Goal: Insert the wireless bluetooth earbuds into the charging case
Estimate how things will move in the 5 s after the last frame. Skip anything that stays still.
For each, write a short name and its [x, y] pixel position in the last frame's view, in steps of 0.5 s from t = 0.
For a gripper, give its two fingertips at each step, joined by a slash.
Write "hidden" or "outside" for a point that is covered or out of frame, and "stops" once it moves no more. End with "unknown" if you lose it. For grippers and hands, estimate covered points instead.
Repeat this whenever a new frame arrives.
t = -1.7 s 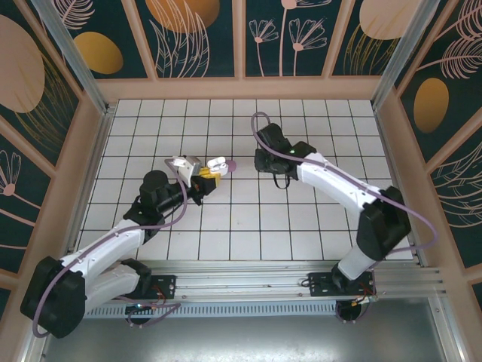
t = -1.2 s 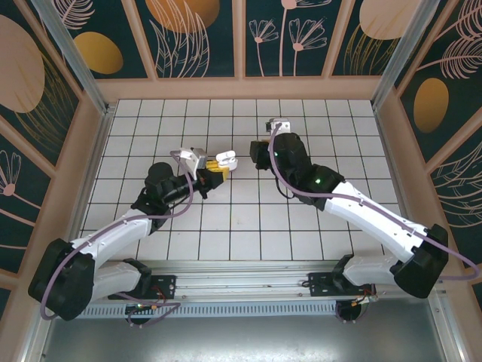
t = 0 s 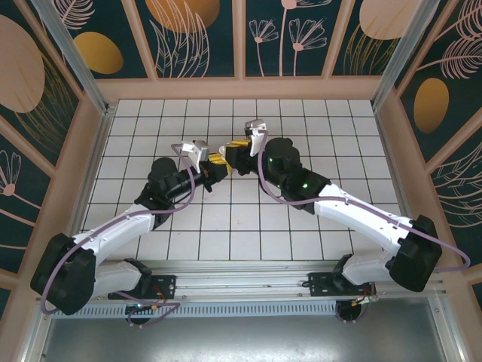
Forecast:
robot's right gripper: [226, 147]/[233, 144] [224, 148]/[230, 145] [223, 147]/[230, 144] [223, 152]/[229, 148] [224, 154]/[229, 150] [222, 156]/[228, 152] [220, 157]/[228, 151] [221, 151]/[232, 145] [219, 145]/[231, 140] [231, 146]/[233, 145] [232, 158]/[233, 157]

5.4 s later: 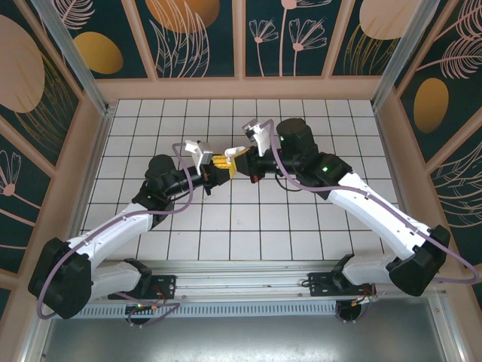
white charging case: [235, 157] [235, 157] [236, 157] [237, 159] [239, 161] [242, 164] [244, 167] [224, 157] [199, 142] [175, 128] [170, 134]
robot's left gripper: [234, 162]/[236, 165] [234, 162]/[236, 165] [234, 162]/[236, 165] [235, 163]/[237, 166] [236, 165]/[237, 169] [239, 168]/[240, 172] [241, 169]/[242, 172] [240, 167]/[242, 170] [199, 144]/[202, 146] [173, 131]/[176, 130] [168, 137]/[170, 136]
robot's right gripper: [232, 161]/[232, 160] [234, 161]/[234, 161] [234, 162]/[234, 162] [235, 164]/[235, 164] [245, 143]/[248, 141] [247, 147]/[251, 146] [246, 155]/[248, 155] [256, 158]/[258, 154] [263, 156]/[270, 156] [263, 162]/[271, 163] [260, 170]/[268, 172]

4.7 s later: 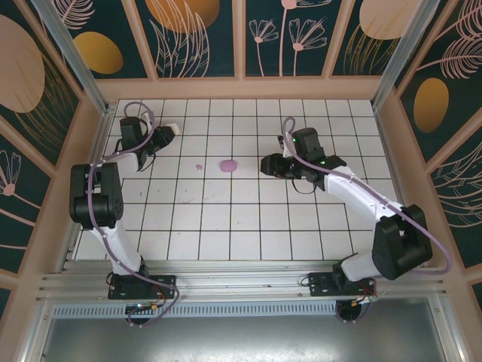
white charging case: [172, 130] [169, 137] [165, 141] [167, 141] [168, 141] [168, 141] [168, 141] [168, 141] [168, 141] hidden [168, 141]
purple charging case: [228, 166] [228, 166] [228, 166] [228, 166] [228, 166] [228, 166] [228, 166] [228, 166] [232, 163] [240, 151] [241, 153]
robot's left gripper: [170, 133]/[172, 132] [168, 140]/[170, 138] [164, 144]/[166, 142] [159, 144]/[166, 139] [148, 142]/[158, 137] [173, 164]/[184, 161] [173, 162]/[184, 159] [173, 165]/[184, 162] [177, 156]/[189, 156] [202, 142]/[211, 155] [217, 151]/[225, 167]
robot's right gripper: [261, 167]/[269, 168] [260, 172]/[268, 173] [259, 173]/[267, 174] [247, 161]/[256, 162] [235, 155]/[251, 157] [217, 156]/[237, 158] [221, 164]/[243, 166] [225, 168]/[241, 169] [226, 170]/[240, 170] [232, 147]/[246, 149] [232, 152]/[245, 155]

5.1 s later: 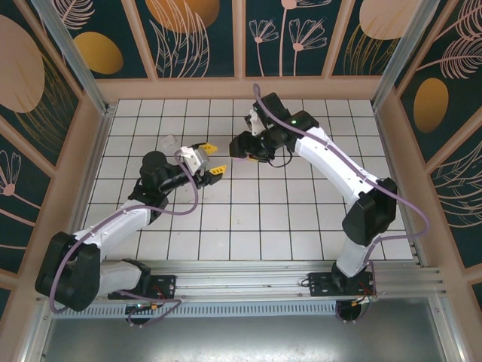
purple charging case: [241, 154] [236, 160] [237, 161] [236, 154] [235, 149] [234, 148] [239, 153] [248, 153] [248, 151] [249, 149] [249, 147]
robot's left gripper: [217, 150]/[226, 166] [229, 157]/[236, 172] [232, 159]/[236, 167] [231, 154]/[234, 161] [229, 146]/[232, 153] [229, 144]/[232, 152] [227, 136]/[234, 151] [241, 145]/[246, 161] [245, 148]/[249, 162] [247, 146]/[250, 156] [248, 147]/[249, 155]
robot's right gripper: [232, 155]/[246, 158] [227, 163]/[240, 165] [228, 163]/[244, 166] [255, 140]/[269, 147] [243, 140]/[252, 148] [235, 142]/[238, 146] [242, 148]/[244, 152] [253, 147]/[255, 151] [255, 144]/[257, 148] stops

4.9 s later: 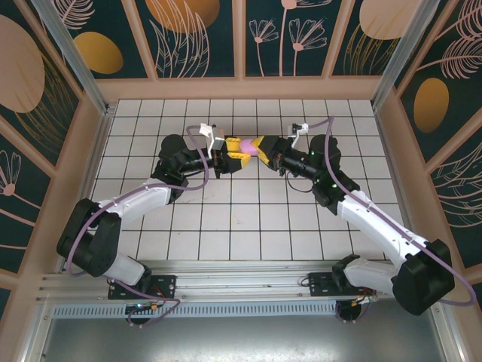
purple charging case: [249, 147] [249, 147] [249, 146] [249, 146] [243, 149] [233, 155] [228, 158] stops
robot's left gripper: [248, 146]/[250, 156] [247, 145]/[250, 155] [248, 144]/[250, 155] [248, 145]/[250, 155] [248, 149]/[250, 156] [226, 150]/[228, 157] [225, 159]/[226, 166] stops
robot's right gripper: [254, 143]/[255, 147] [254, 142]/[255, 147] [254, 143]/[255, 147] [254, 142]/[255, 147] [256, 139]/[260, 149] [255, 139]/[260, 140] [232, 159]/[243, 154] [232, 164]/[244, 157] [230, 169]/[241, 160] [230, 165]/[242, 157] [233, 151]/[247, 143]

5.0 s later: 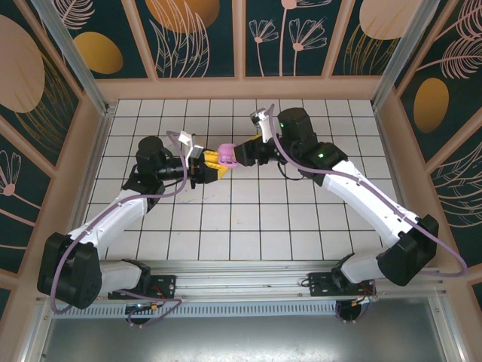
purple charging case: [228, 155] [225, 153] [207, 155] [199, 159] [197, 163] [197, 164] [197, 164] [197, 165] [198, 164] [202, 157] [223, 159]
robot's left gripper: [225, 160]/[226, 167] [223, 158]/[224, 164] [205, 162]/[207, 166] [196, 166]/[199, 171] [194, 170]/[197, 175] [194, 172]/[197, 177] [194, 172]/[197, 177] [194, 172]/[197, 177] [195, 172]/[198, 176] [198, 163]/[202, 168] [220, 163]/[222, 169]
robot's right gripper: [234, 150]/[247, 143] [234, 148]/[246, 142] [246, 132]/[259, 136] [206, 144]/[214, 145] [198, 159]/[204, 158] [196, 165]/[203, 164] [197, 167]/[204, 165] [199, 167]/[204, 166] [213, 173]/[218, 172] [243, 158]/[248, 158] [257, 160]/[263, 160]

